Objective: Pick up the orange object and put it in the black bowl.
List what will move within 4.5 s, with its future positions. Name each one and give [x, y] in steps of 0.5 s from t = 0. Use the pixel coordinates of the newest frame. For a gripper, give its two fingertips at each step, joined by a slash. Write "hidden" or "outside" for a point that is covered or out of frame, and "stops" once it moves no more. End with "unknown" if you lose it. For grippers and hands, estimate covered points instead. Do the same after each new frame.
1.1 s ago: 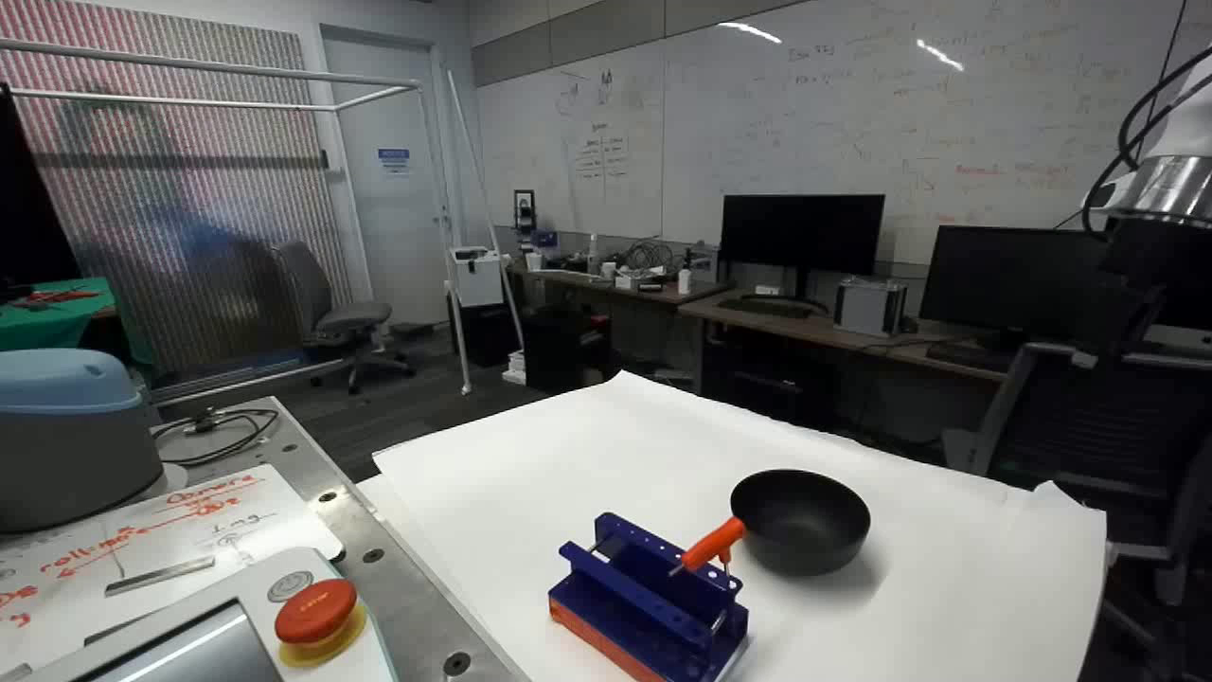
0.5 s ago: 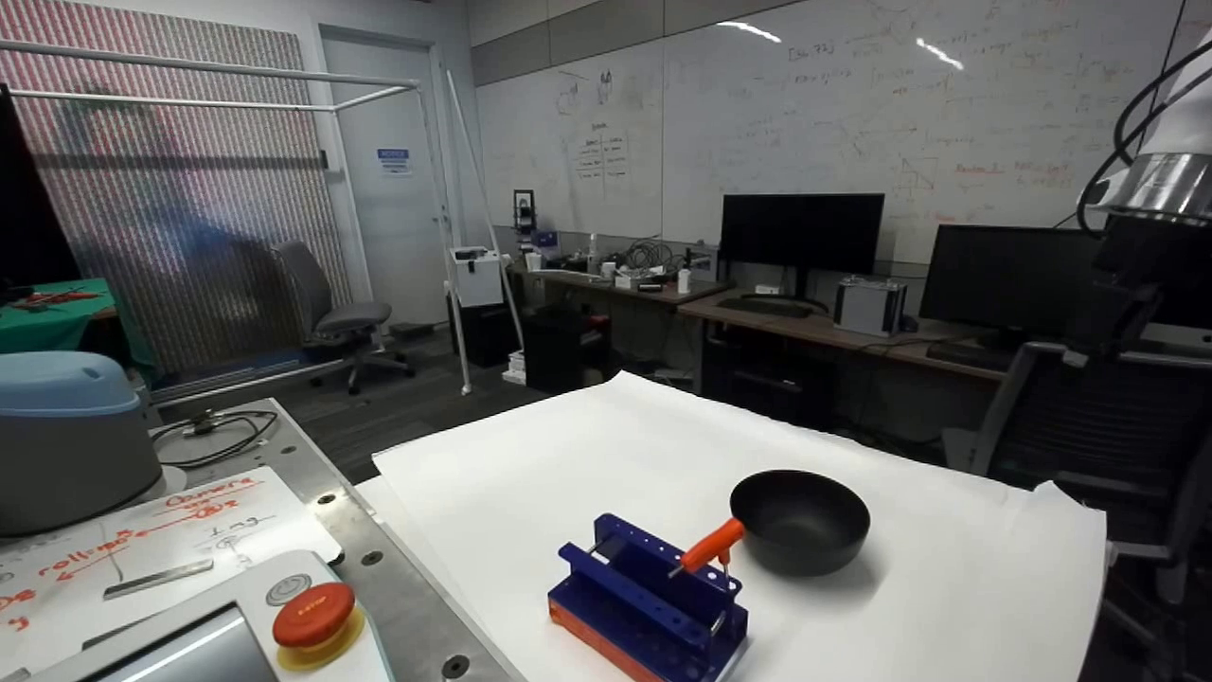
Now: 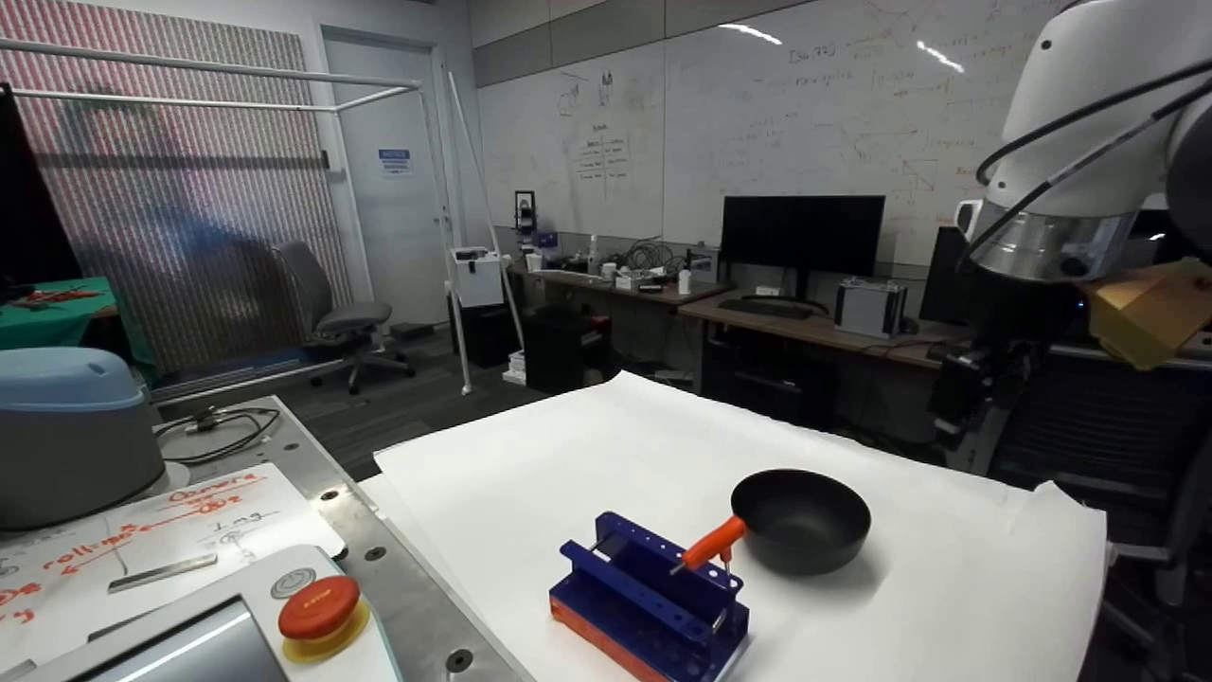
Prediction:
orange T-handle hex key: [714, 549] [714, 549] [714, 549] [714, 543] [714, 537] [743, 472] [803, 414] [824, 456] [779, 508] [768, 521]
gripper: [996, 407]/[949, 445] [873, 456]/[845, 523] [767, 493]/[767, 567] [722, 521]/[736, 577] [719, 540]/[724, 556] [749, 465]/[750, 481] [807, 397]/[804, 413] [838, 447]/[834, 462] [819, 478]/[810, 507] [816, 487]/[796, 553]

